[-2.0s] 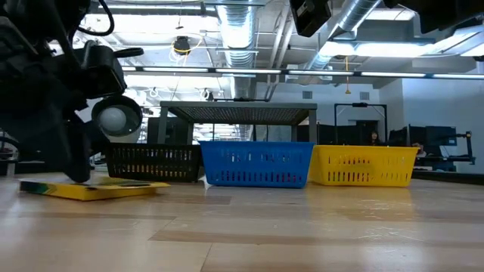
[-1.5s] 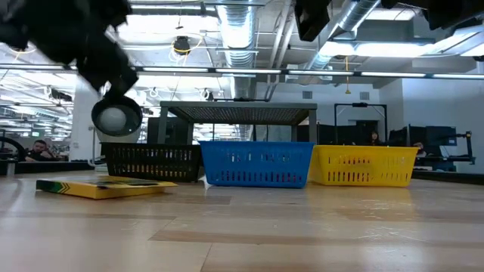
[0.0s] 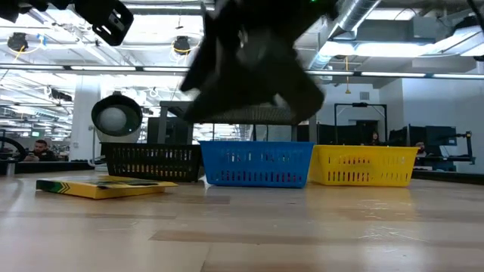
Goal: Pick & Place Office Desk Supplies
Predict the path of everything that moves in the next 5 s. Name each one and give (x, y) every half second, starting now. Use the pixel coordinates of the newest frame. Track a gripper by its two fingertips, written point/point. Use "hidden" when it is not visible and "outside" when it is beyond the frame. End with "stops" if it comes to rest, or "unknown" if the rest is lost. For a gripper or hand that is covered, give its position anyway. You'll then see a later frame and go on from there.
robot's right gripper: (189, 117)/(186, 92) (157, 155)/(158, 111) (153, 176)/(140, 124) (163, 185)/(144, 147) (154, 186)/(136, 151) (147, 179)/(130, 146) (146, 181)/(128, 149) (145, 186)/(125, 153) (144, 184)/(125, 153) (127, 225)/(106, 191) (115, 199)/(107, 183)

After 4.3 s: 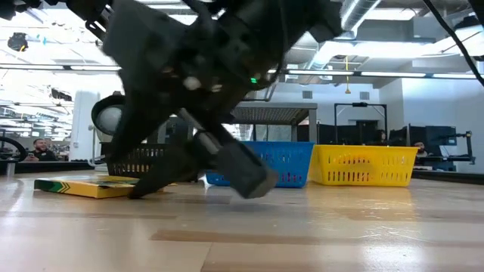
yellow Crayola crayon box: (102, 187) (96, 185) (95, 185) (101, 184) (101, 184) (111, 158) (121, 132) (146, 99) (164, 67) (167, 60) (167, 61)
robot's left gripper: outside outside outside outside outside outside outside outside (146, 33)/(134, 14) (158, 61)/(153, 48) (166, 70)/(164, 59)
robot's right gripper: (139, 211)/(118, 178) (116, 202)/(102, 174) (113, 196)/(109, 188) (119, 190)/(115, 182) (119, 187)/(119, 186) (126, 178)/(126, 178) (129, 92)/(129, 92) (156, 55)/(156, 55) (175, 18)/(175, 18) (175, 18)/(175, 18) (175, 22)/(175, 22)

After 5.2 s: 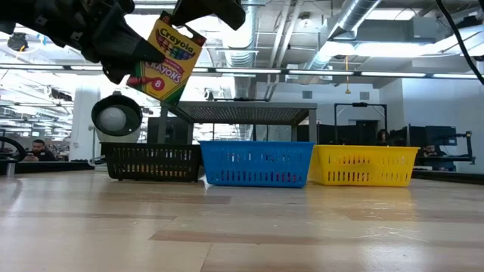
yellow Crayola crayon box: (166, 61) (166, 62) (166, 63) (164, 46) (158, 29) (152, 25) (156, 67) (160, 106) (160, 124) (157, 120) (153, 130)
robot's left gripper: (166, 69)/(164, 61) (165, 66)/(165, 63) (165, 67)/(165, 64) (163, 60)/(162, 57) (154, 26)/(153, 23) (151, 19)/(148, 16) (153, 68)/(152, 66) (158, 112)/(157, 111) (155, 131)/(154, 130) (148, 123)/(147, 122) (148, 123)/(146, 122)
robot's right gripper: (175, 22)/(175, 22) (176, 22)/(176, 22) (172, 22)/(172, 17) (193, 13)/outside outside outside outside outside outside/(387, 1) outside/(387, 8) outside/(387, 8)

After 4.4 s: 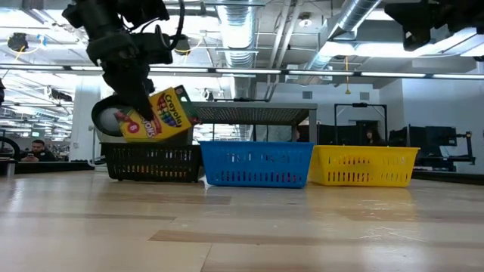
yellow Crayola crayon box: (157, 119) (154, 128) (150, 137) (149, 139) (149, 139) (149, 139) (152, 142) (155, 149) (154, 171) stops
robot's left gripper: (153, 121)/(152, 120) (148, 123)/(146, 122) (159, 114)/(156, 110) (160, 105)/(155, 96) (136, 78)/(135, 76) (131, 110)/(131, 110) (136, 130)/(136, 130) (145, 135)/(145, 135) (155, 119)/(155, 119) (155, 59)/(154, 52) (158, 37)/(158, 21)

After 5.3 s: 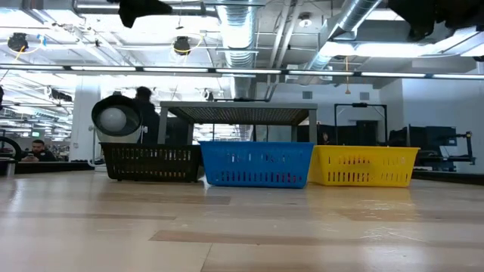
robot's left gripper: (172, 9)/outside (153, 43)/(152, 25) (148, 62)/(148, 47) (149, 67)/(149, 52) (153, 72)/(153, 58) (152, 71)/(150, 56) (133, 119)/(128, 113) (137, 121)/(134, 119) (140, 131)/(140, 131) (139, 151)/(139, 151) (146, 139)/(146, 139)
robot's right gripper: outside/(390, 3) (411, 1)/(399, 16) (402, 30)/(390, 44) (393, 65)/(382, 77) (389, 126)/(378, 121) (409, 136)/(391, 133) (374, 112)/(365, 113) (355, 103)/(350, 107) (350, 96)/(346, 101) (352, 83)/(346, 90) (352, 83)/(347, 90)

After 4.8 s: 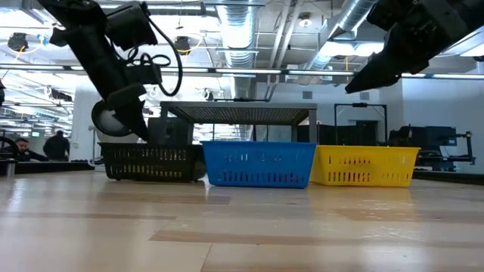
blue plastic basket: (259, 164) (264, 164) (269, 164) (273, 164) (277, 164) stops
yellow plastic basket: (363, 165) (366, 166) (369, 166) (371, 166) (374, 166) stops
robot's left gripper: (148, 140)/(148, 140) (145, 143)/(145, 143) (133, 152)/(133, 152) (122, 142)/(122, 142) (116, 151)/(116, 151) (87, 138)/(87, 138) (90, 123)/(90, 123) (93, 67)/(85, 59) (100, 63)/(58, 41) (99, 106)/(56, 95) (112, 131)/(80, 128)
robot's right gripper: (352, 83)/(347, 90) (352, 83)/(346, 90) (352, 83)/(346, 90) (351, 82)/(346, 90) (351, 82)/(346, 90) (351, 82)/(346, 90) (350, 70)/(344, 80) (338, 49)/(335, 62) (324, 41)/(322, 57) (314, 51)/(312, 66) (318, 46)/(315, 62)

